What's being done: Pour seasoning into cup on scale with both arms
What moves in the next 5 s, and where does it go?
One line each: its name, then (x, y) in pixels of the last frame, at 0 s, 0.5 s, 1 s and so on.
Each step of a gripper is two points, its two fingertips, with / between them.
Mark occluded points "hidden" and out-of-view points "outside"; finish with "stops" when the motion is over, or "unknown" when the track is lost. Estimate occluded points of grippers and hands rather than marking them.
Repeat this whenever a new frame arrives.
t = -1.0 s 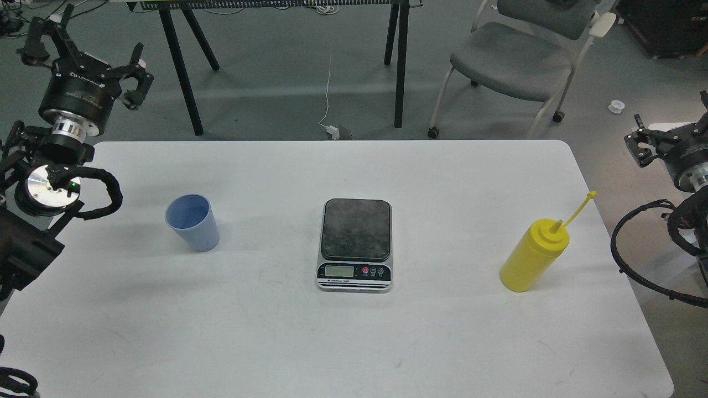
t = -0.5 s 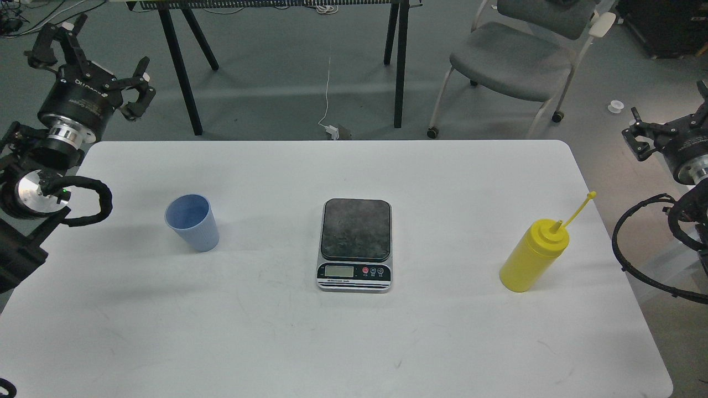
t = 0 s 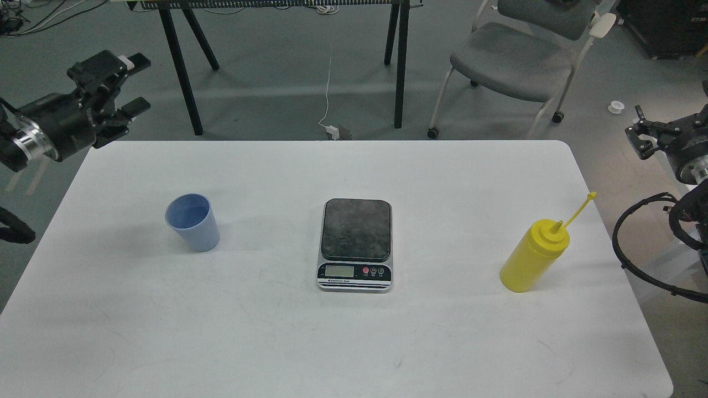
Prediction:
blue plastic cup: (194, 222) (194, 222) (195, 222) (230, 193) (297, 181) (363, 210) stops
yellow squeeze bottle: (534, 255) (534, 255) (534, 255) (534, 255) (534, 255) (534, 255) (534, 255) (534, 255) (534, 255) (534, 255) (544, 239)
robot's left gripper: (152, 78)/(143, 110) (185, 176)/(155, 169) (185, 209)/(174, 205) (206, 181)/(204, 181) (343, 161)/(341, 160) (363, 193)/(349, 181) (381, 122)/(348, 127) outside outside outside outside
robot's right gripper: (707, 86)/(645, 107) outside/(658, 107) outside/(656, 109) outside/(661, 113) outside/(690, 123) outside/(704, 124) outside/(699, 149) (637, 247)/(586, 265) (561, 279)/(514, 292) (557, 250)/(511, 260) (545, 218)/(524, 222)

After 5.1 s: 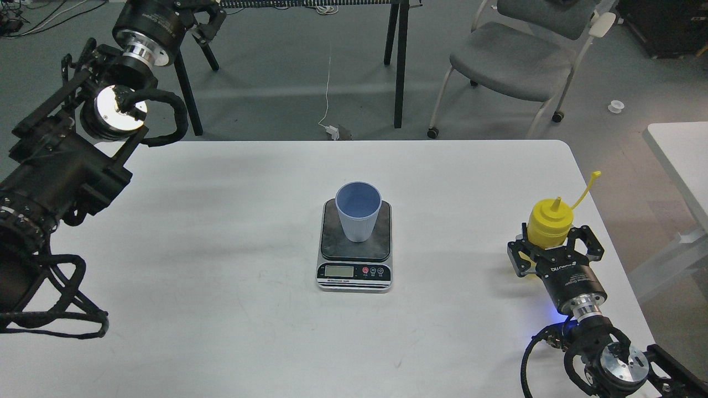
yellow squeeze bottle: (545, 235) (560, 90) (470, 80) (376, 96) (362, 125) (384, 90) (496, 76) (517, 129) (494, 199) (497, 225) (513, 231)
robot's left gripper: outside outside (138, 3)/(192, 39) (123, 8)/(179, 43) (122, 8)/(177, 43) outside/(175, 34) outside/(175, 16) outside/(180, 36) (136, 4)/(187, 43) stops
robot's right gripper: (552, 212)/(531, 216) (554, 55)/(534, 73) (439, 53)/(444, 67) (343, 107)/(358, 103) (335, 139)/(349, 132) (365, 79)/(379, 83) (490, 42)/(482, 62) (547, 121)/(527, 133) (493, 179)/(473, 189) (508, 204)/(473, 220) (534, 221)/(491, 239)

